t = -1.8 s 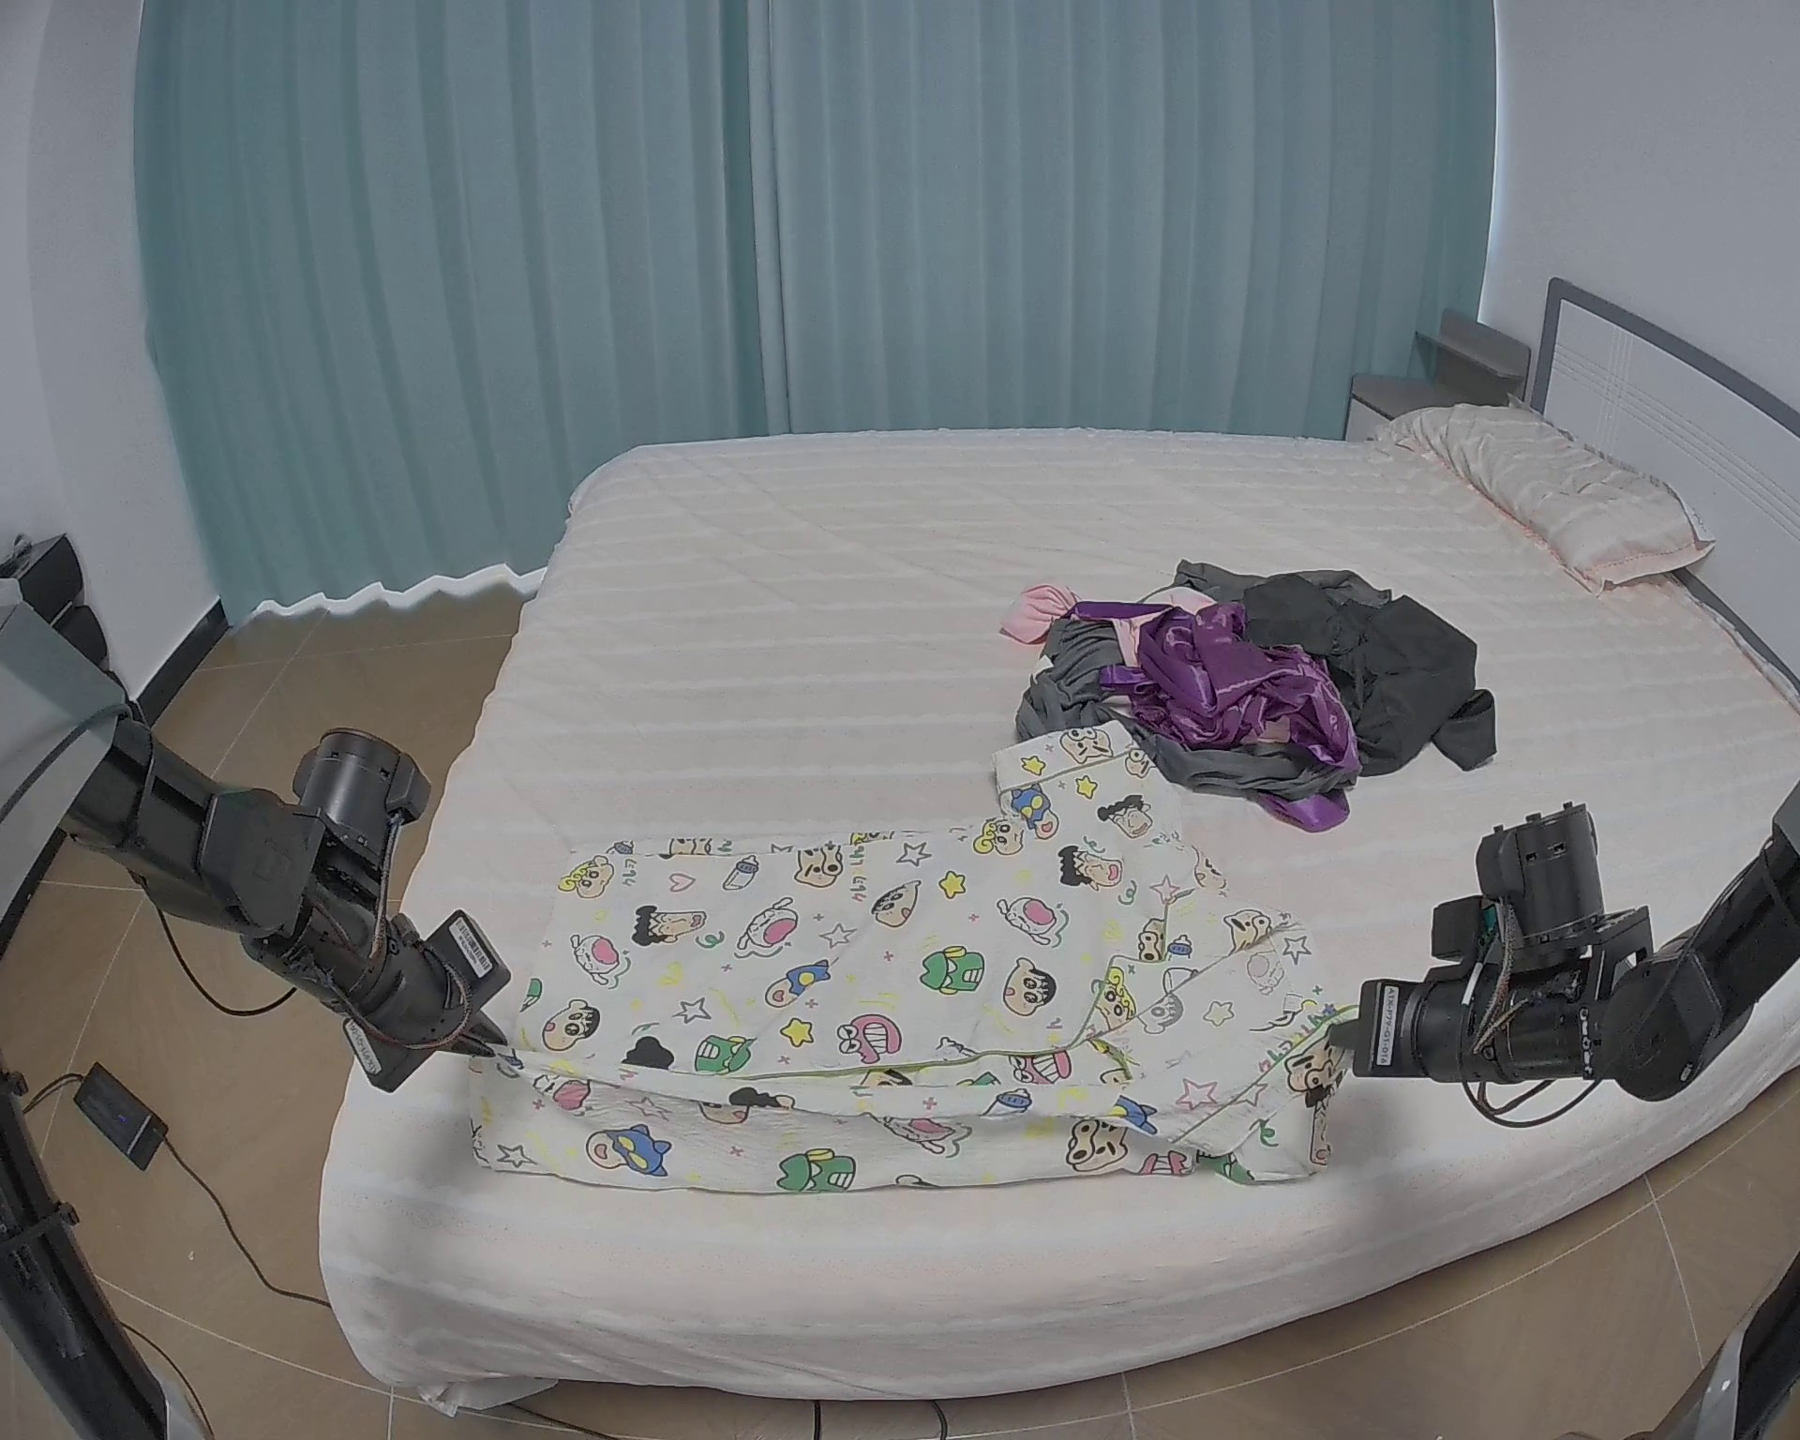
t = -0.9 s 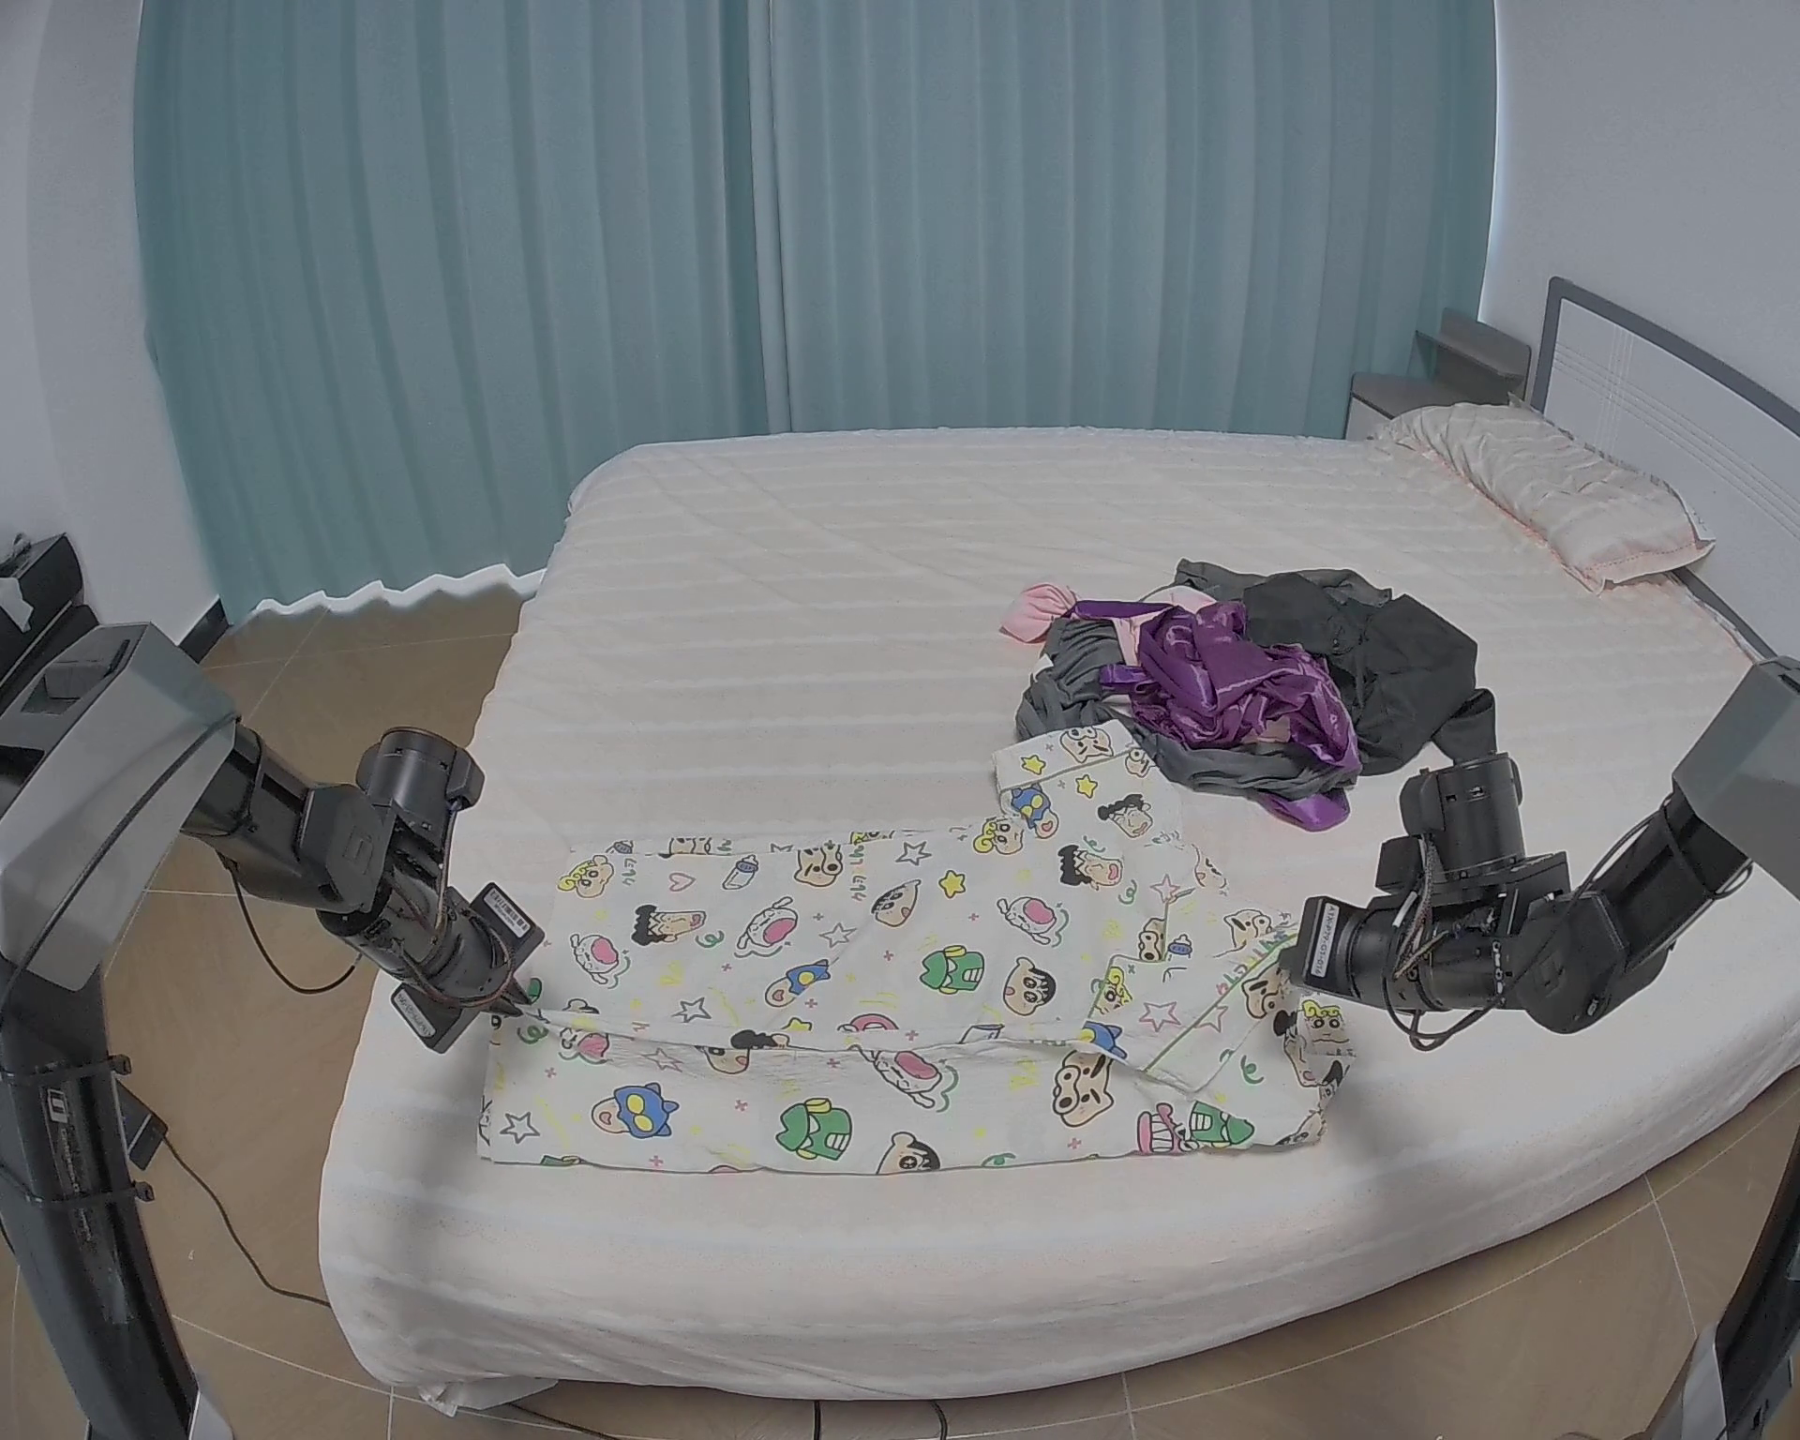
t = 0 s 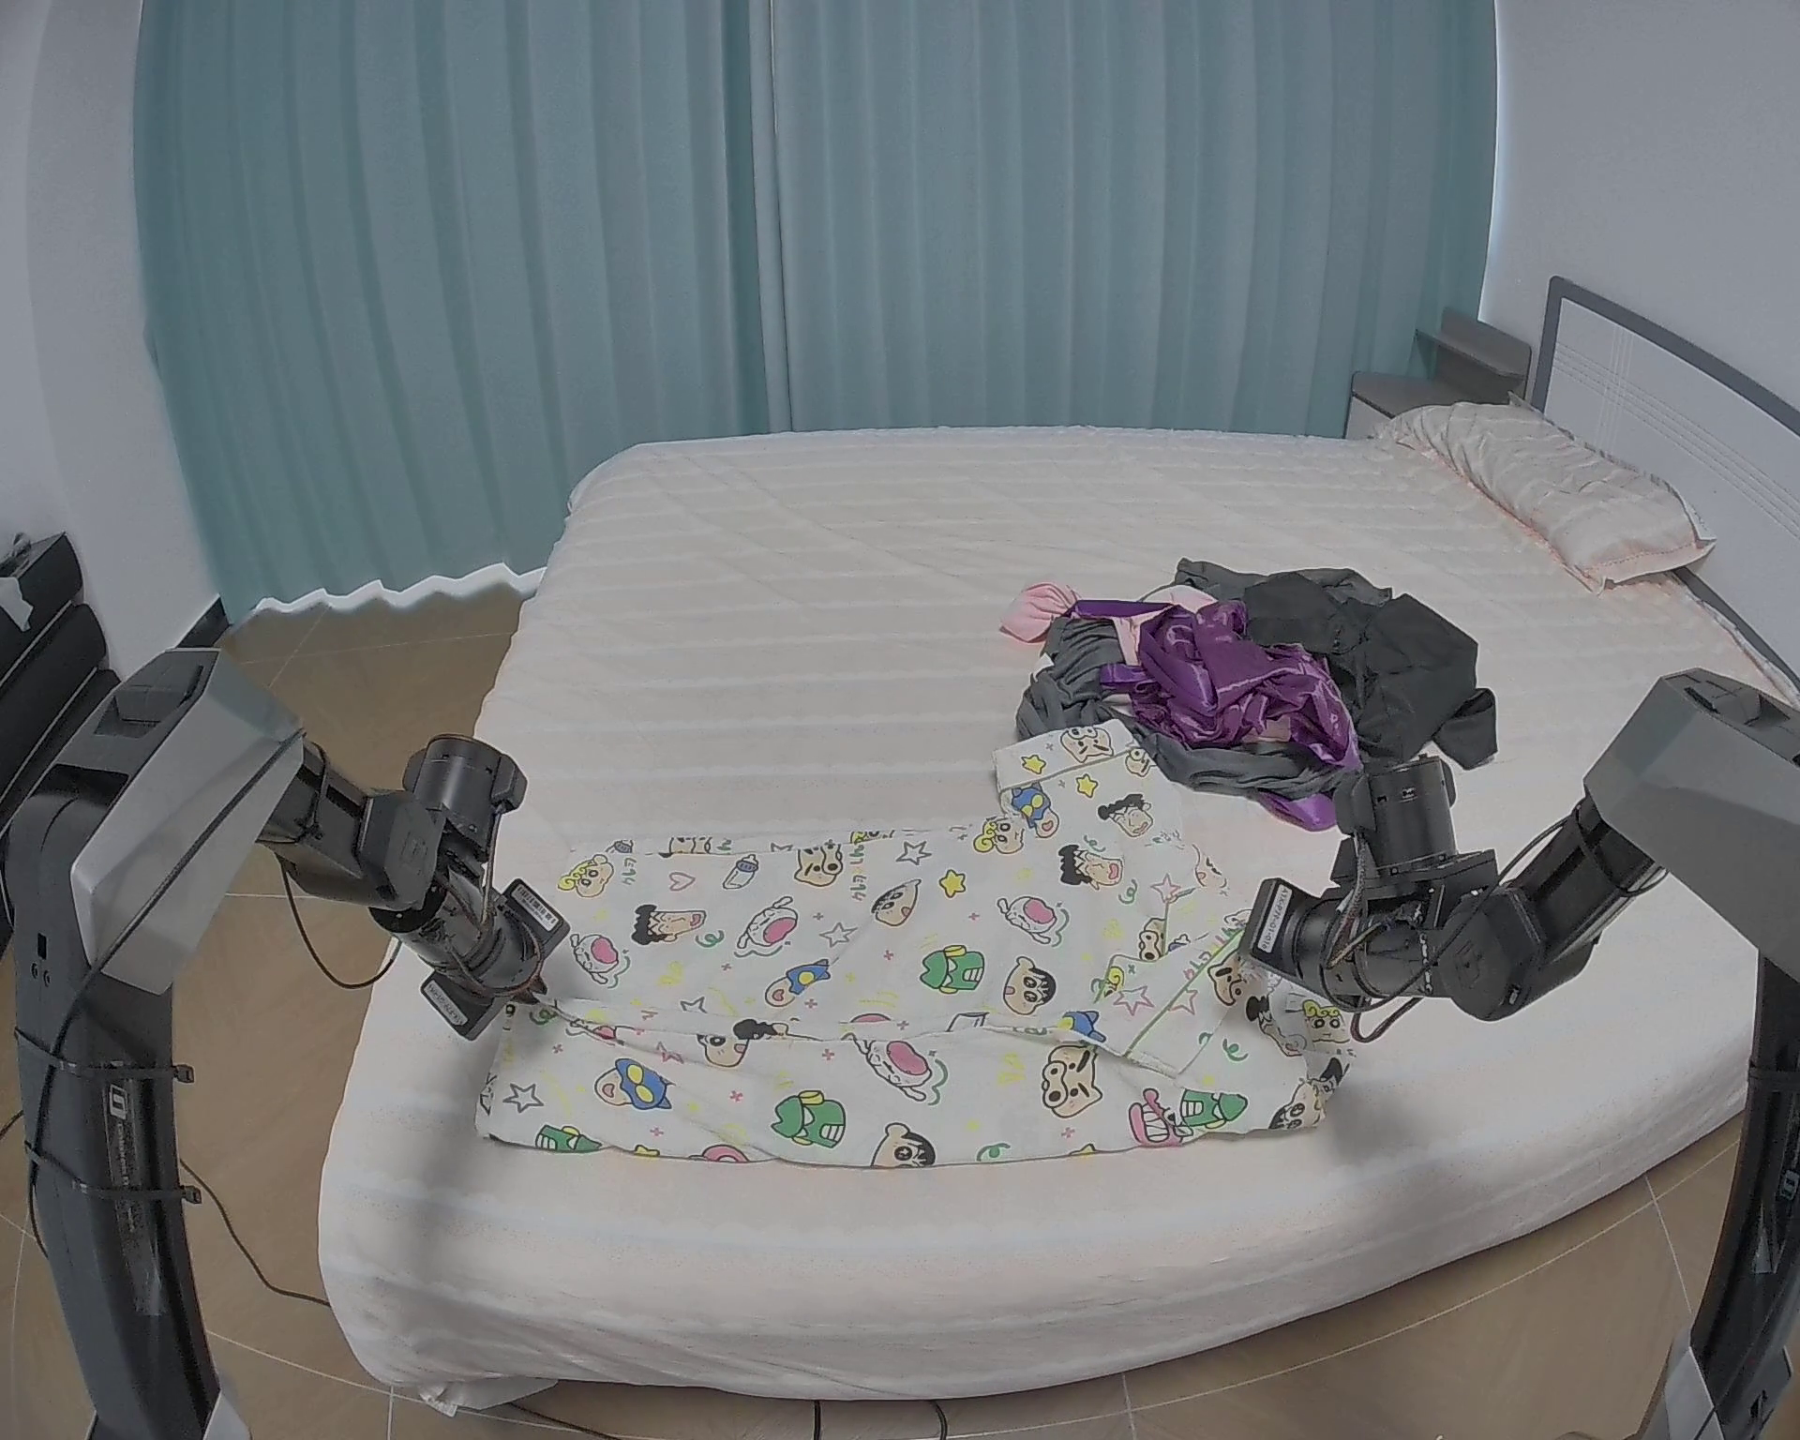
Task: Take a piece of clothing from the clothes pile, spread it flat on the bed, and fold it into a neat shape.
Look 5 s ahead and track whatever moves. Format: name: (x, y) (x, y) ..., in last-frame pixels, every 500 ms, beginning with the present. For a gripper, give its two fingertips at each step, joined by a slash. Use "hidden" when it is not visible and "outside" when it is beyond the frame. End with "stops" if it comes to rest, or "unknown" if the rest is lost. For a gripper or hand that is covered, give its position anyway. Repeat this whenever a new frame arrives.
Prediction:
robot's left gripper: (534, 996)/(538, 992) (494, 1039)/(570, 949) (475, 1089)/(547, 975) (519, 1148)/(588, 1023) (530, 1164)/(601, 1039) stops
robot's right gripper: (1246, 946)/(1250, 948) (1202, 915)/(1293, 977) (1205, 895)/(1282, 988) (1185, 924)/(1273, 998) (1187, 952)/(1262, 1009) (1243, 974)/(1246, 977) (1230, 969)/(1278, 1002) (1179, 937)/(1271, 1000) (1221, 983)/(1233, 991) (1238, 983)/(1242, 986) (1254, 974)/(1259, 977)

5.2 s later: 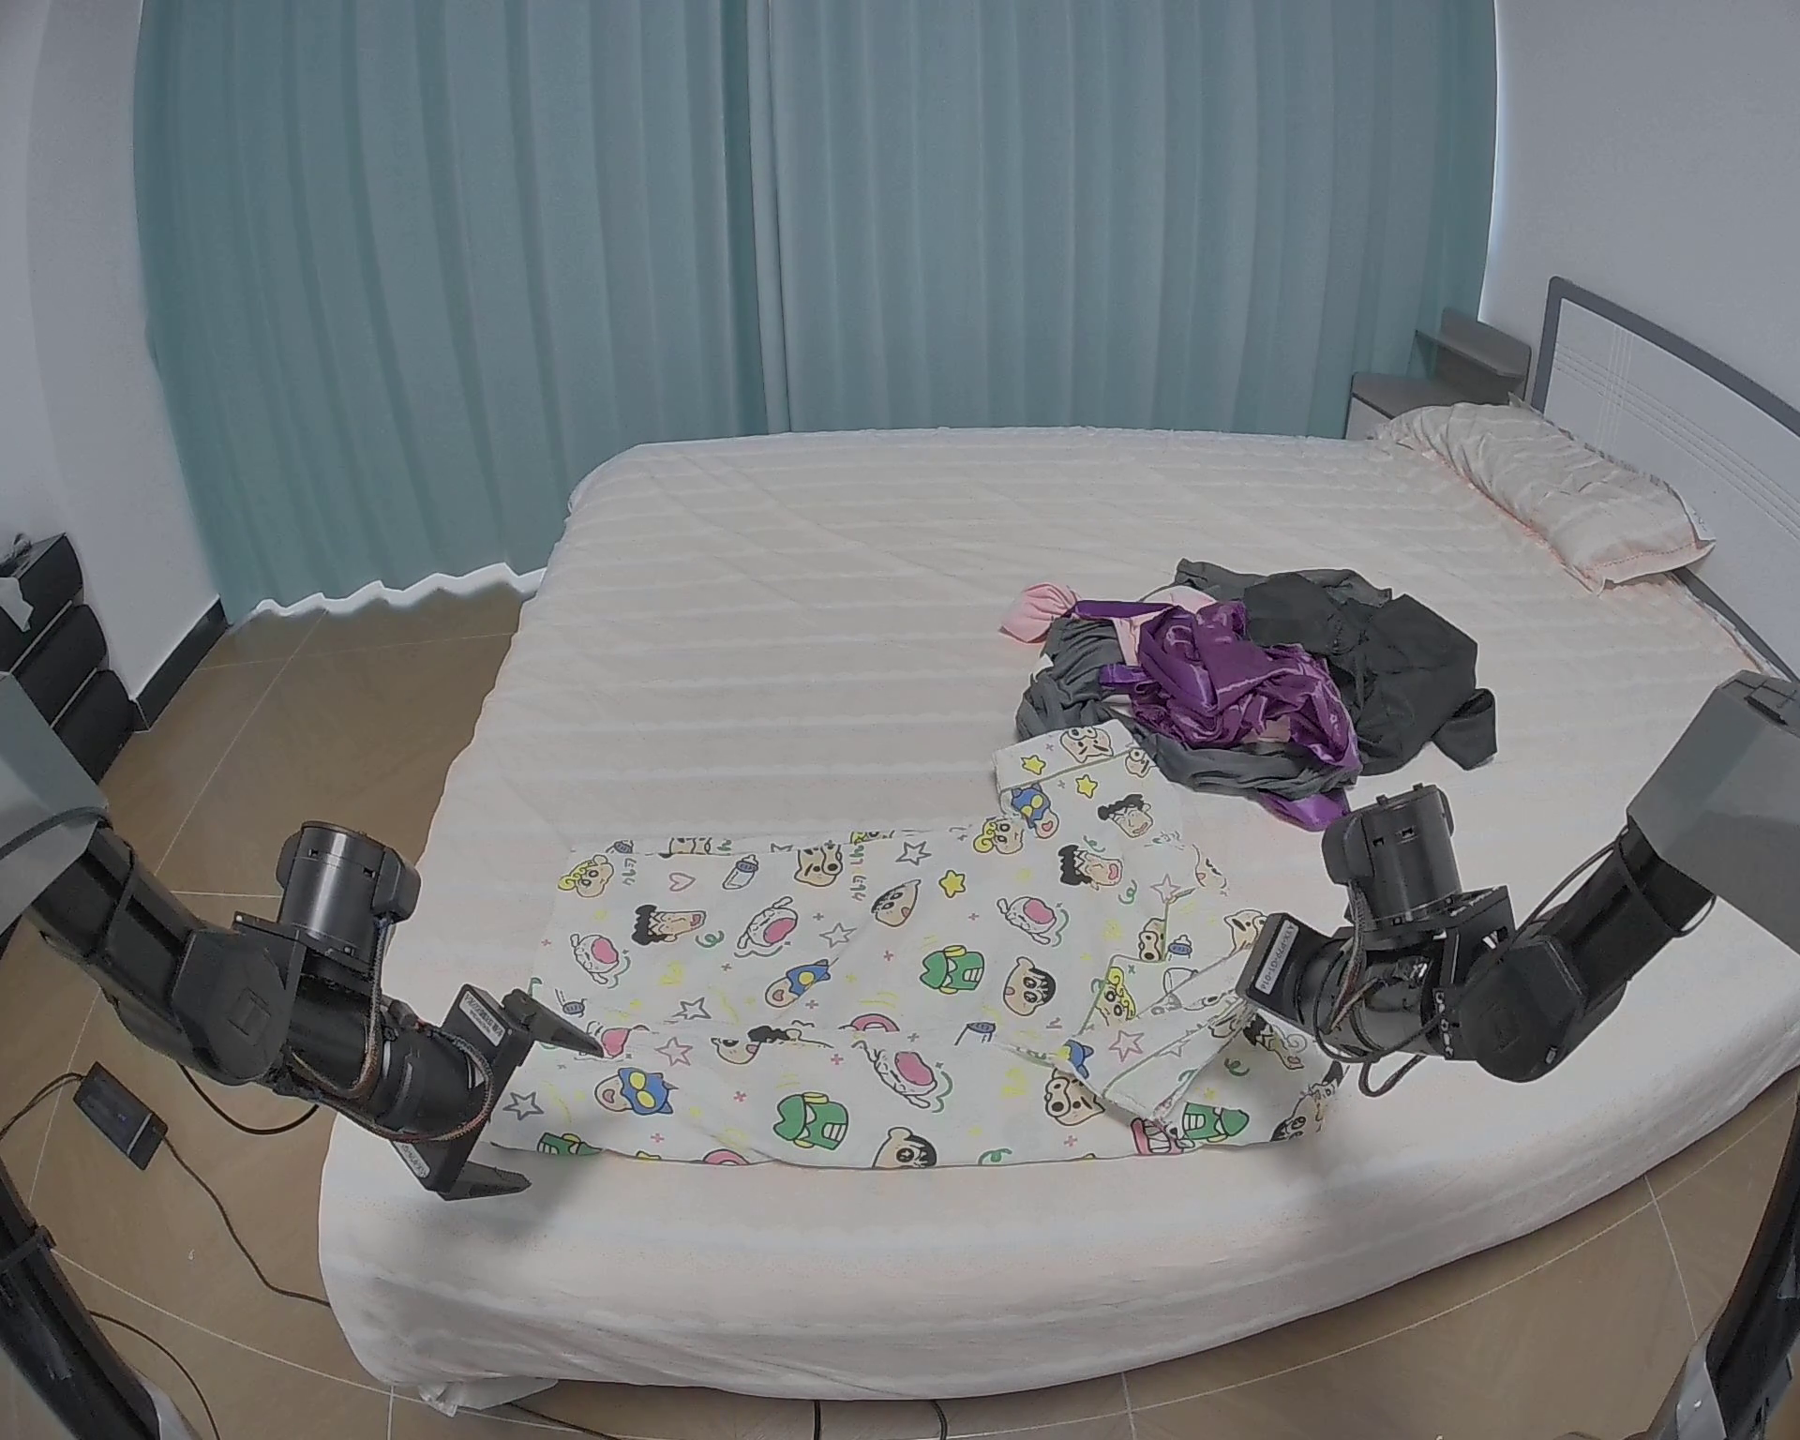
robot's right gripper: (1258, 983)/(1263, 985) (1271, 1061)/(1276, 1063) (1246, 1100)/(1295, 1115) (1156, 1029)/(1280, 1073) (968, 1057)/(1100, 1089) (907, 1077)/(1035, 1106) (925, 1036)/(1046, 1069) (923, 1040)/(1043, 1070) (925, 1070)/(1045, 1089) (925, 1045)/(1046, 1055) (926, 1025)/(1047, 1036)

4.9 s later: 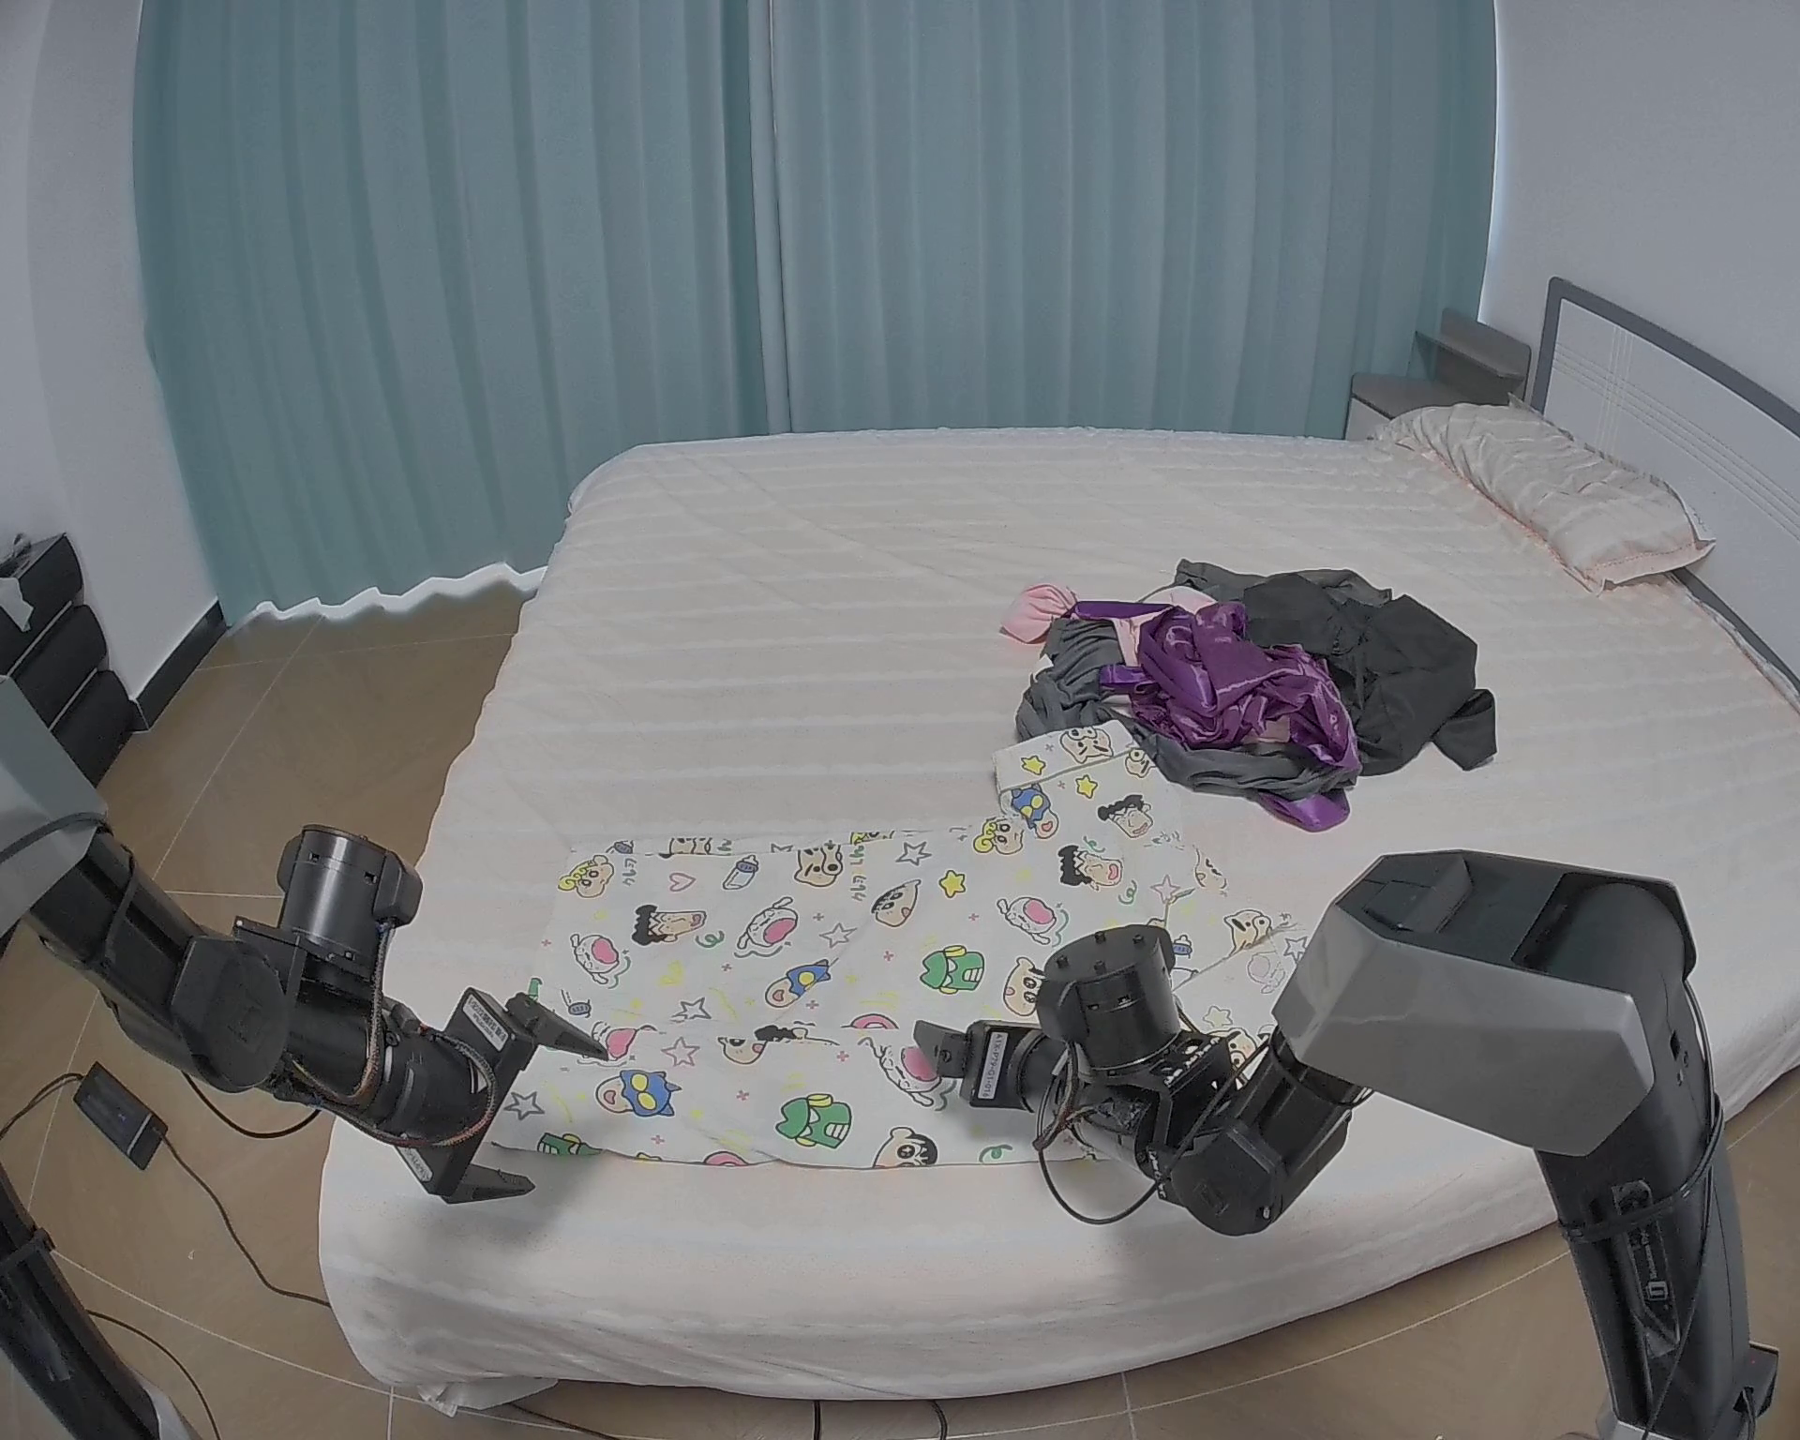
white cartoon-print pajama shirt: (942, 987) (942, 987) (942, 987) (942, 1001) (939, 1086) (939, 1086) (939, 1103) (939, 1105) (939, 1094) (937, 1082) (936, 1077)
robot's left gripper: (532, 1180)/(602, 1057) (531, 1180)/(602, 1057) (532, 1180)/(602, 1056) (534, 1171)/(600, 1045) (533, 1172)/(598, 1046) (533, 1167)/(597, 1040) (533, 1159)/(597, 1032) (488, 1117)/(571, 1021) (449, 1115)/(541, 1102) (467, 1181)/(552, 1172) (502, 1180)/(506, 1180)
robot's right gripper: (929, 1024)/(1050, 1035) (947, 1038)/(1070, 1047) (1083, 1039)/(1195, 1056) (1171, 1002)/(1270, 1042) (1176, 998)/(1275, 1039) (1175, 998)/(1273, 1039) stops

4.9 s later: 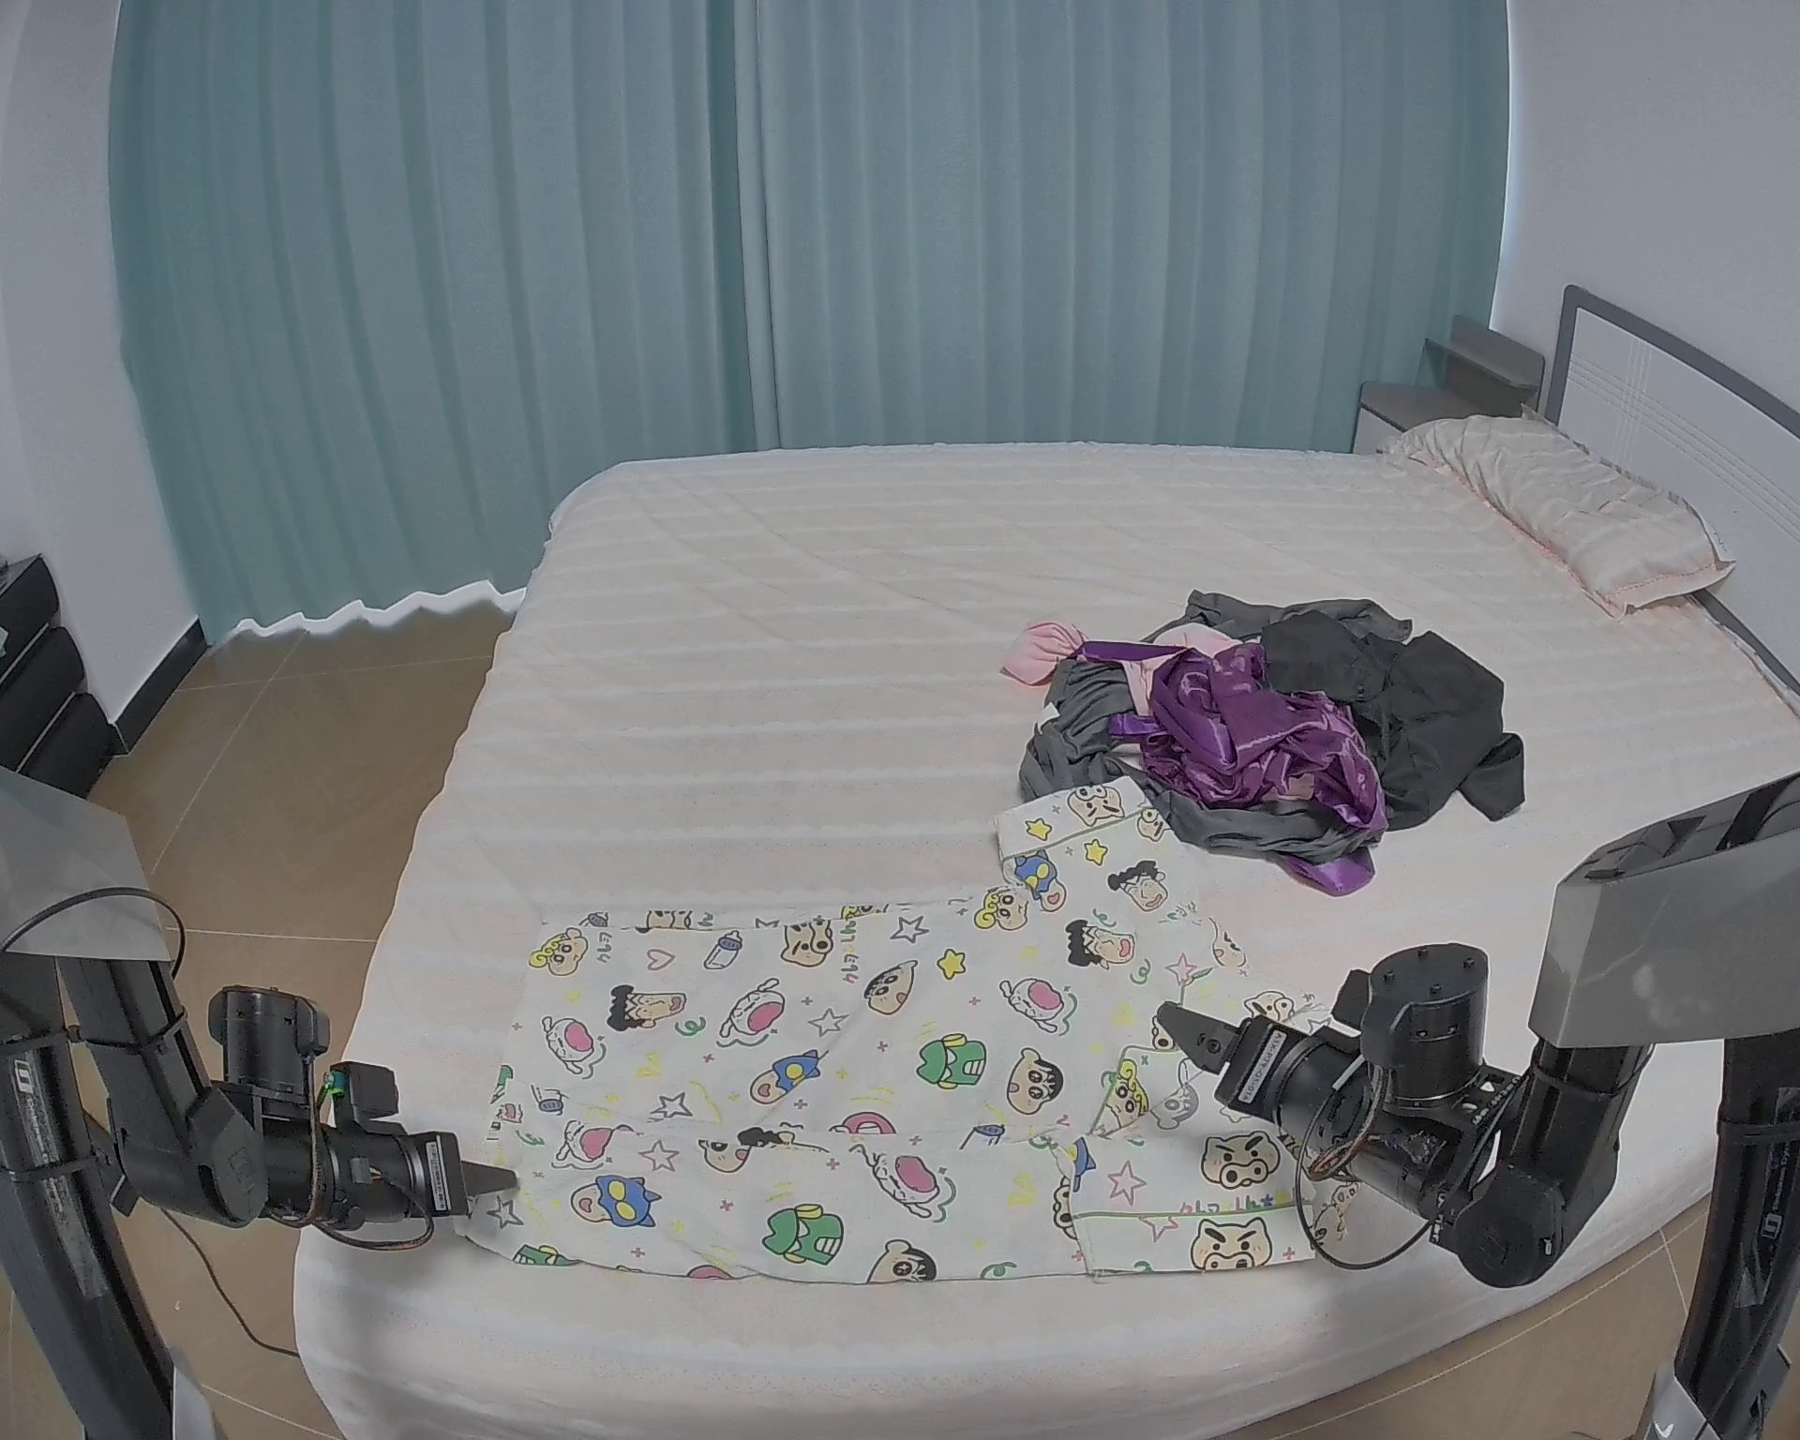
white cartoon-print pajama shirt: (937, 1077) (935, 1077) (934, 1077) (934, 1077) (934, 1088) (934, 1131) (934, 1148) stops
robot's left gripper: (498, 1179)/(513, 1178) (490, 1203)/(494, 1202) (482, 1212)/(486, 1212) (431, 1197)/(516, 1179) (424, 1143)/(501, 1103) (423, 1092)/(500, 1037) (490, 968)/(578, 919) (513, 999)/(604, 967) (519, 1014)/(602, 990) (555, 1003)/(559, 1001) (536, 989)/(540, 988)
robot's right gripper: (1170, 1010)/(1269, 1049) (1169, 1014)/(1269, 1053) (1168, 1018)/(1268, 1056) (1169, 1018)/(1269, 1056) (1172, 1014)/(1271, 1053) (1175, 1009)/(1273, 1049) (1190, 995)/(1286, 1037) (1195, 991)/(1291, 1035) (1196, 977)/(1291, 1022) (1183, 889)/(1280, 938) (1163, 882)/(1252, 928)

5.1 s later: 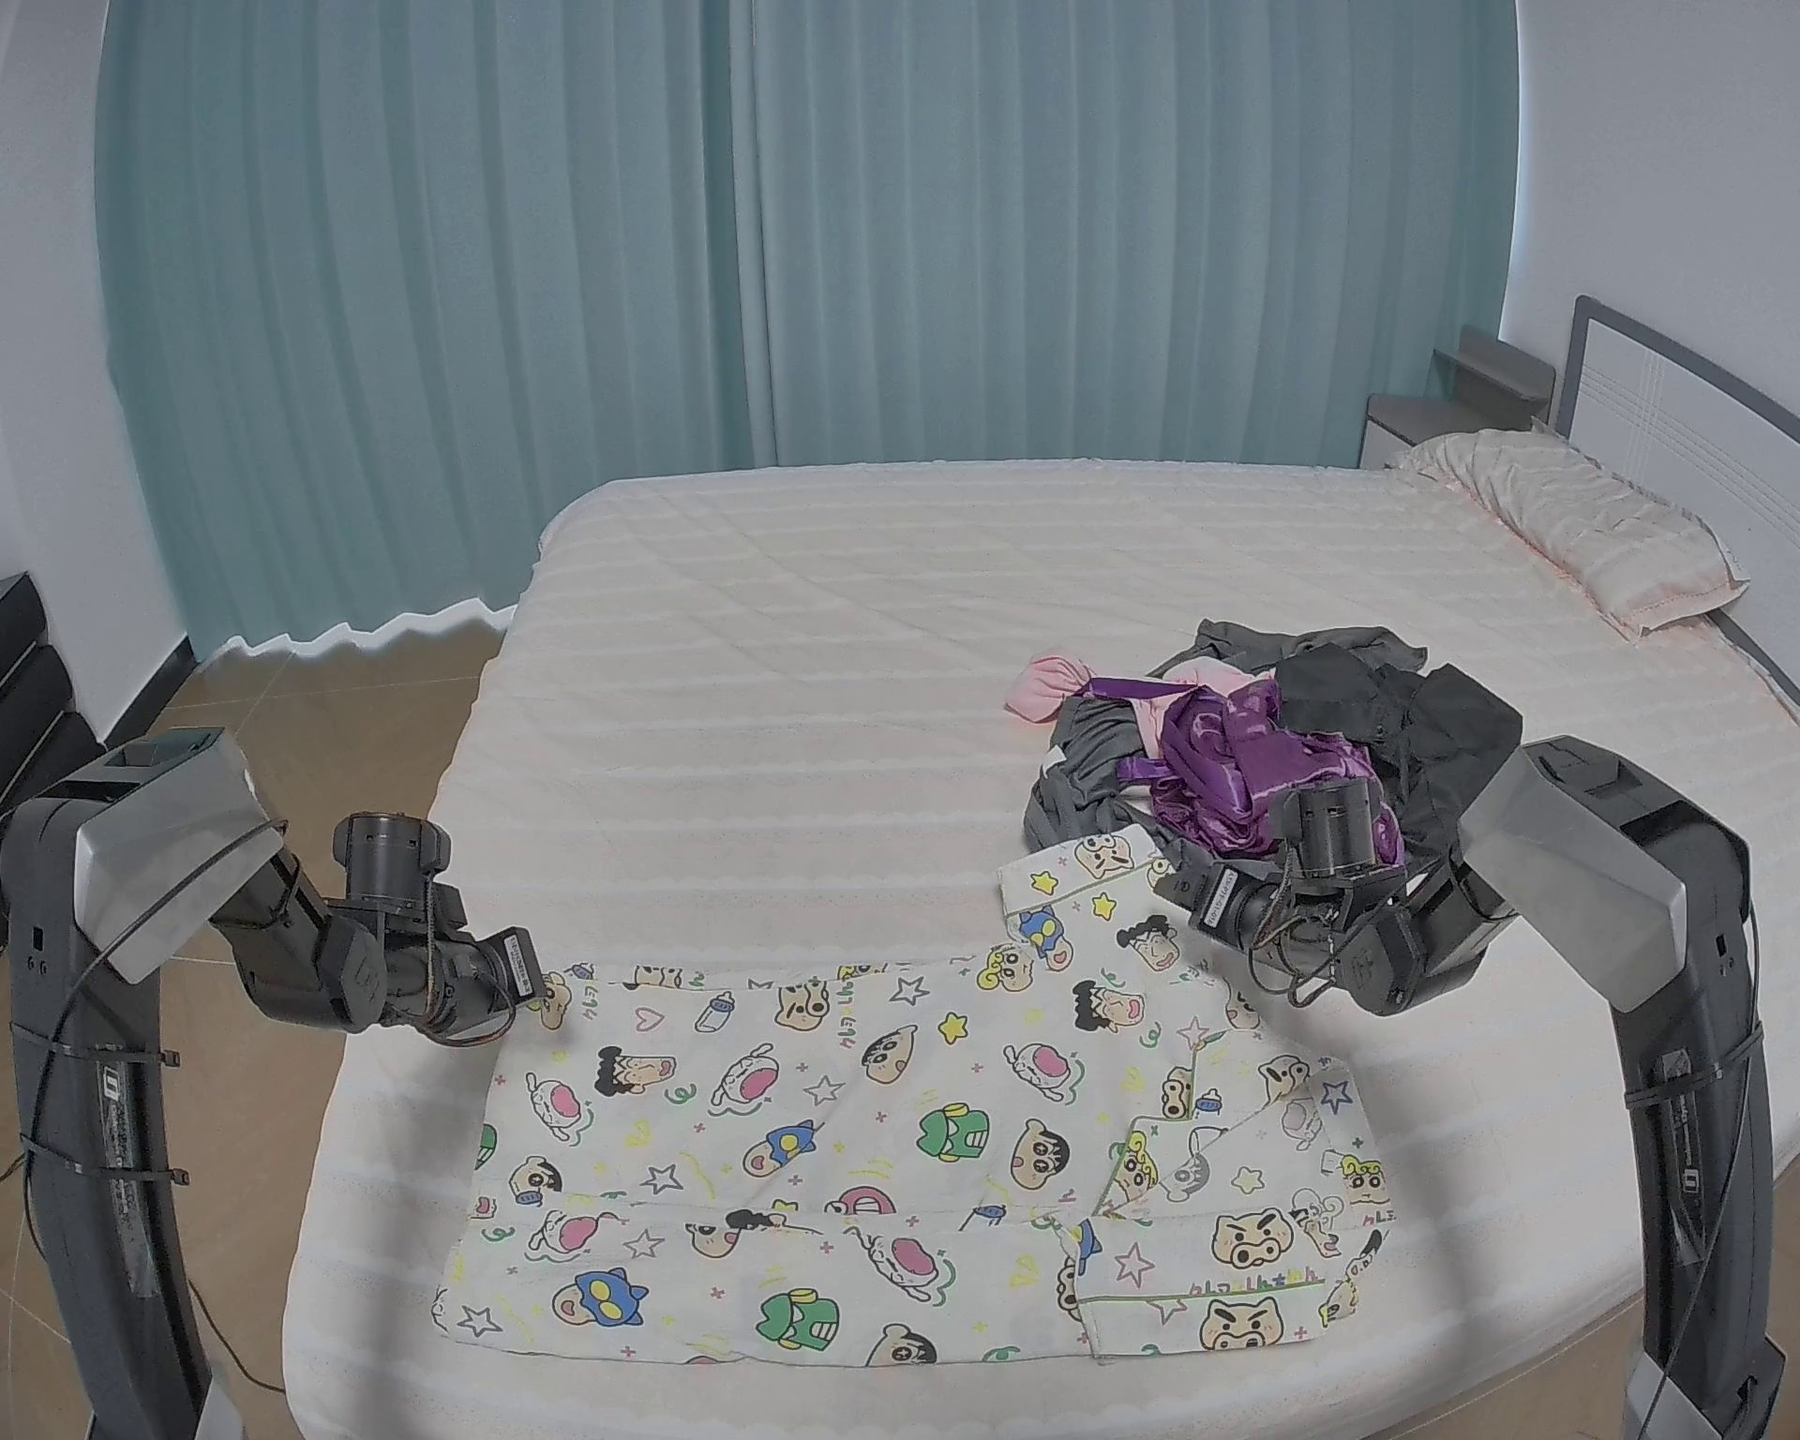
robot's left gripper: (536, 988)/(540, 986) (528, 978)/(532, 977) (521, 972)/(525, 970) (497, 961)/(501, 959) (496, 961)/(500, 959) (500, 959)/(504, 958) (497, 951)/(501, 949) stops
robot's right gripper: (1163, 887)/(1251, 932) (1138, 889)/(1225, 930) (1172, 899)/(1179, 903) (1192, 875)/(1195, 877) (1166, 873)/(1217, 899) (1096, 898)/(1177, 934) (1153, 901)/(1157, 903) (1169, 900)/(1173, 902) (1169, 907)/(1174, 910) (1118, 899)/(1192, 938) (1139, 925)/(1166, 939)

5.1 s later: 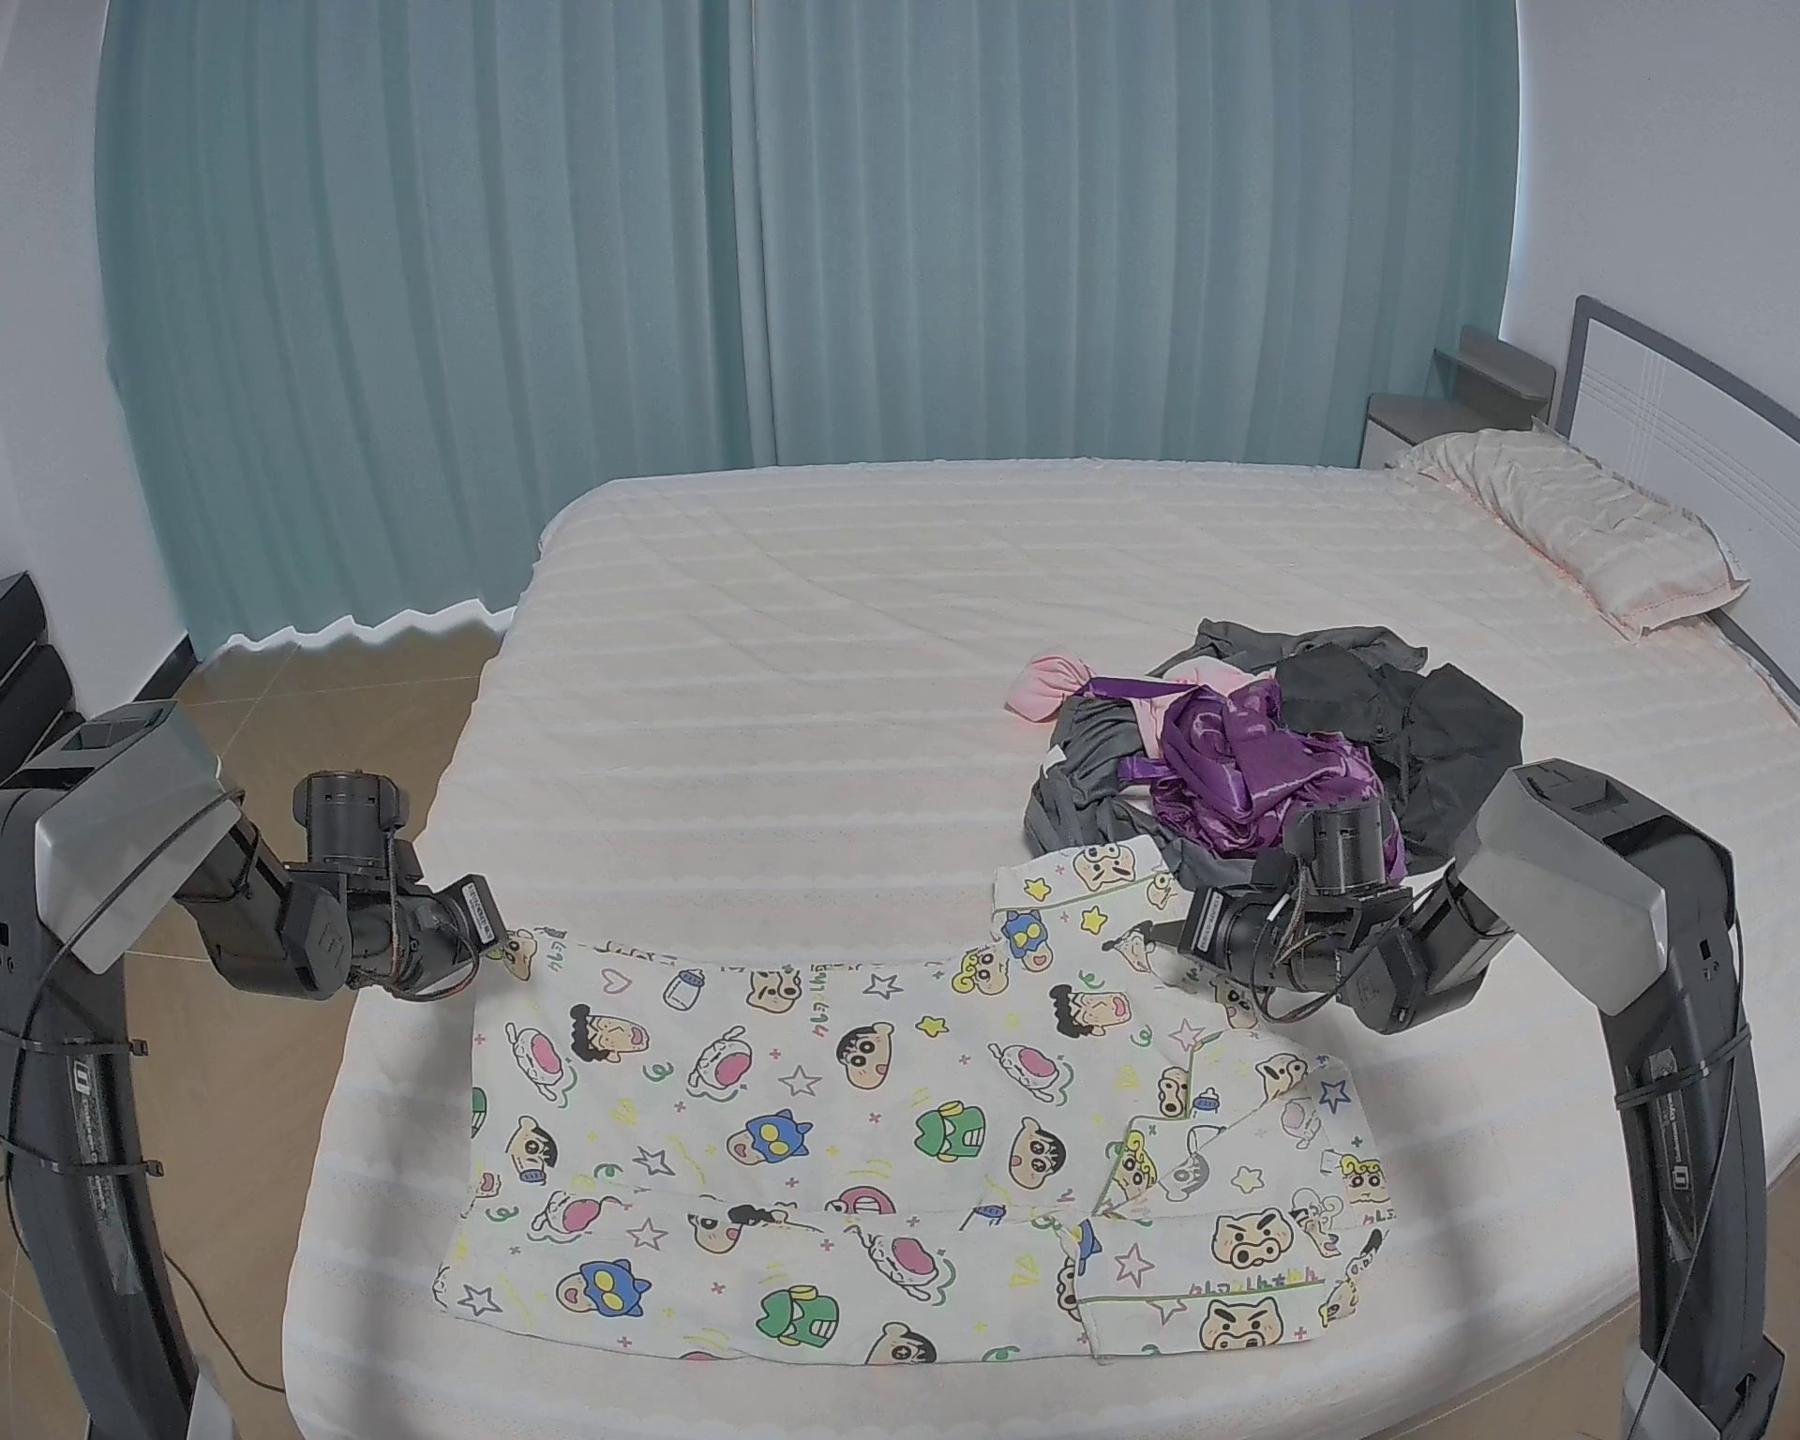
white cartoon-print pajama shirt: (925, 1139) (925, 1139) (914, 1148) (908, 1184) (920, 1221) (925, 1229) (925, 1229) (925, 1229) (925, 1229) (920, 1219) (908, 1192)
robot's left gripper: (493, 937)/(497, 935) (487, 931)/(491, 928) (466, 936)/(469, 934) (418, 999)/(421, 996) (393, 1129)/(397, 1127) (414, 1171)/(417, 1170) (415, 1175)/(419, 1173) (413, 1163)/(417, 1161) (412, 1161)/(416, 1159) (407, 1139)/(410, 1138) (403, 998)/(406, 996)
robot's right gripper: (1156, 930)/(1161, 933) (1176, 920)/(1179, 922) (1199, 930)/(1201, 932) (1227, 1004)/(1229, 1006) (1269, 1139)/(1271, 1140) (1228, 1110)/(1292, 1136) (1142, 1026)/(1219, 1099) (1138, 1022)/(1210, 1090) (1184, 1078)/(1188, 1081) (1209, 1068)/(1213, 1071) (1240, 1006)/(1244, 1010)

